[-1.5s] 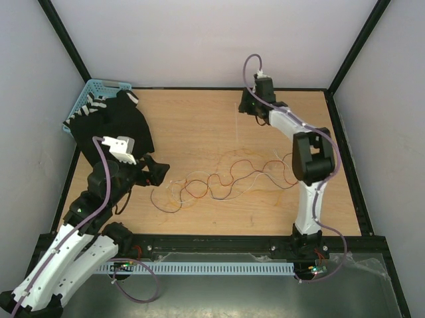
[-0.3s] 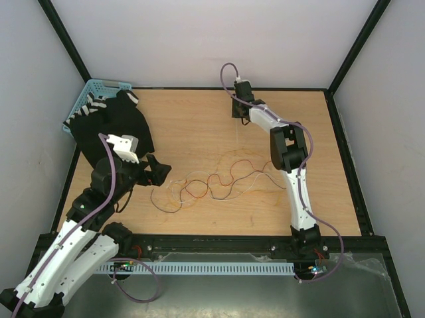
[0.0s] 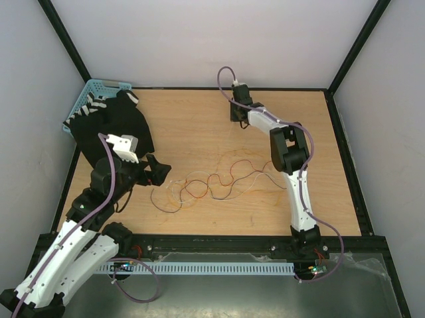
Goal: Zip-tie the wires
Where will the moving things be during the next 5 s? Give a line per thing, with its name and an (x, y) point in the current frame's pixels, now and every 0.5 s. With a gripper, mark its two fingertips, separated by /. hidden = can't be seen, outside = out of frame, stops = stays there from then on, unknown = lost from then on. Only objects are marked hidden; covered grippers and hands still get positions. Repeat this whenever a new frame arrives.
white zip tie: (234, 126) (223, 139) (214, 151) (214, 151) (214, 151) (215, 146) (218, 149) (220, 156) (223, 161) (221, 160) (214, 158)
robot's left gripper: (148, 162)/(169, 166) (149, 161)/(170, 163) (149, 161)/(169, 163) (149, 161)/(169, 164) (148, 161)/(169, 163) (150, 160)/(170, 163) (171, 144)/(187, 152) (197, 142)/(211, 153) (210, 142)/(223, 151) (218, 143)/(227, 148) (224, 146)/(224, 146)
robot's right gripper: (235, 118)/(235, 118) (218, 140)/(218, 140) (211, 126)/(217, 125) (209, 130)/(214, 129) (211, 131)/(214, 130) (211, 130)/(211, 130) (211, 88)/(211, 88) (208, 128)/(208, 128) (214, 130)/(214, 130) (218, 128)/(218, 128) (218, 129)/(224, 129)

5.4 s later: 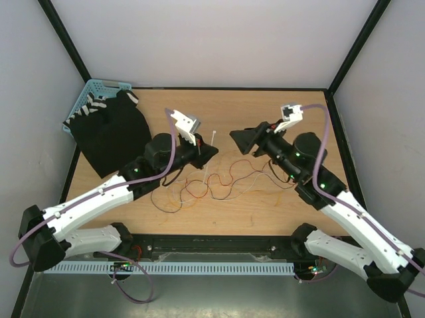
white zip tie: (209, 159) (206, 161) (204, 163) (207, 163) (209, 159) (212, 151) (209, 149) (207, 151) (204, 150) (197, 142) (194, 130)
robot's left gripper: (217, 149)/(218, 149) (212, 148)/(212, 148) (212, 148)/(213, 148) (215, 147)/(215, 148) (210, 142)/(212, 143) (190, 132)/(206, 141) (189, 130)/(205, 136) (198, 131)/(207, 133) (204, 132)/(204, 132) (198, 125)/(199, 125) (193, 106)/(194, 106)
robot's right gripper: (231, 132)/(244, 129) (218, 155)/(224, 148) (204, 170)/(207, 163) (204, 164)/(204, 164) (204, 161)/(204, 161) (210, 151)/(210, 151) (211, 152)/(211, 152) (211, 152)/(211, 152) (210, 152)/(210, 152) (214, 165)/(231, 155) (223, 173)/(245, 160)

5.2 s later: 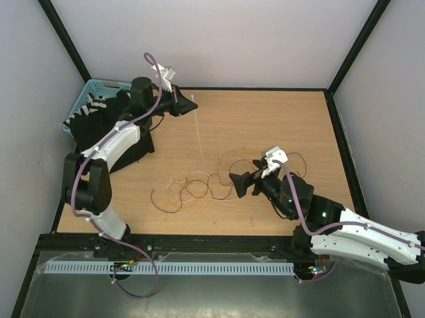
white zip tie: (197, 127) (198, 123) (206, 139) (212, 155) (214, 167) (216, 171) (214, 173) (214, 175) (214, 176) (214, 177) (216, 179)
robot's left gripper: (195, 105)/(196, 105) (197, 105)/(197, 105) (208, 123)/(208, 123) (213, 139)/(213, 139) (217, 155)/(217, 155) (219, 160)/(219, 160) (218, 163)/(218, 164) (217, 167)/(217, 167) stops
robot's right gripper: (230, 173)/(252, 161) (236, 177)/(257, 165) (237, 177)/(258, 164) (233, 184)/(253, 171) (227, 210)/(244, 200) (225, 220)/(242, 212) (218, 214)/(234, 208) (210, 197)/(226, 190) (208, 193)/(223, 184) (217, 202)/(229, 185) (219, 196)/(226, 174)

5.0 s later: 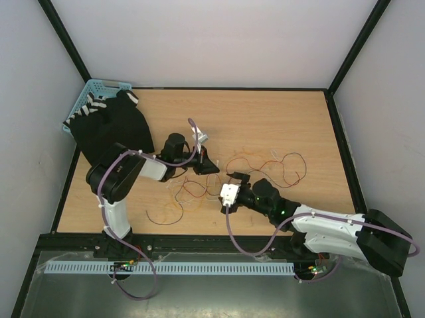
white zip tie: (216, 179) (216, 180) (216, 179) (214, 177) (213, 178) (211, 177) (203, 167) (200, 160) (194, 140) (198, 132) (205, 134)
robot's left gripper: (219, 169)/(219, 170) (219, 170)/(219, 170) (218, 170)/(218, 170) (216, 169)/(216, 169) (215, 170)/(216, 170) (215, 166)/(215, 166) (206, 155)/(207, 155) (204, 146)/(204, 146) (196, 120)/(196, 120) (200, 109)/(200, 109) (207, 115)/(208, 115)
robot's right gripper: (219, 196)/(226, 174) (225, 202)/(226, 182) (217, 196)/(218, 176) (212, 177)/(215, 157) (215, 181)/(216, 161) (219, 189)/(220, 169) (222, 190)/(226, 170) (223, 192)/(227, 171) (223, 188)/(230, 168) (223, 196)/(229, 174) (222, 207)/(222, 185)

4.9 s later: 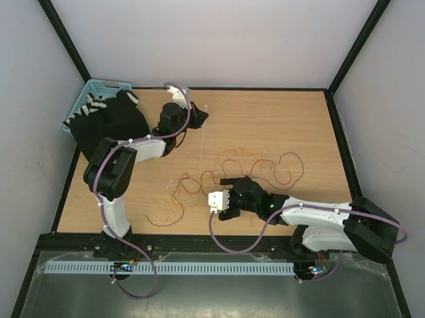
white zip tie: (203, 134) (212, 136) (213, 153) (212, 159) (211, 166) (212, 167) (212, 168) (212, 170) stops
robot's left gripper: (206, 113)/(206, 114) (215, 116)/(215, 116) (215, 134)/(215, 134) (213, 148)/(214, 148) (212, 152)/(213, 152) (214, 152)/(215, 152) (214, 159)/(214, 159) stops
robot's right gripper: (222, 205)/(223, 183) (220, 210)/(221, 187) (220, 203)/(229, 180) (213, 212)/(226, 196) (217, 228)/(232, 218) (217, 217)/(233, 210) (210, 202)/(227, 195) (207, 187)/(225, 181) (216, 207)/(232, 196) (215, 203)/(228, 184) (219, 200)/(225, 177)

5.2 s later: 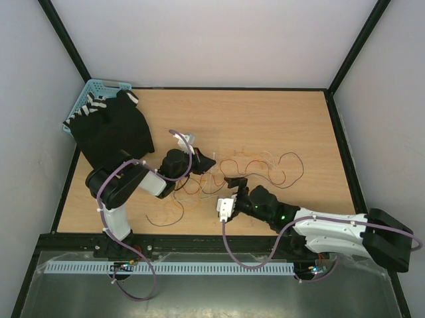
robot's right gripper: (219, 201)/(223, 179) (220, 200)/(220, 180) (216, 197)/(214, 179) (212, 193)/(209, 176) (210, 192)/(207, 176) (207, 191)/(204, 175) (205, 195)/(201, 180) (204, 199)/(200, 184) (204, 200)/(200, 186) (202, 201)/(198, 189) (201, 200)/(199, 196)

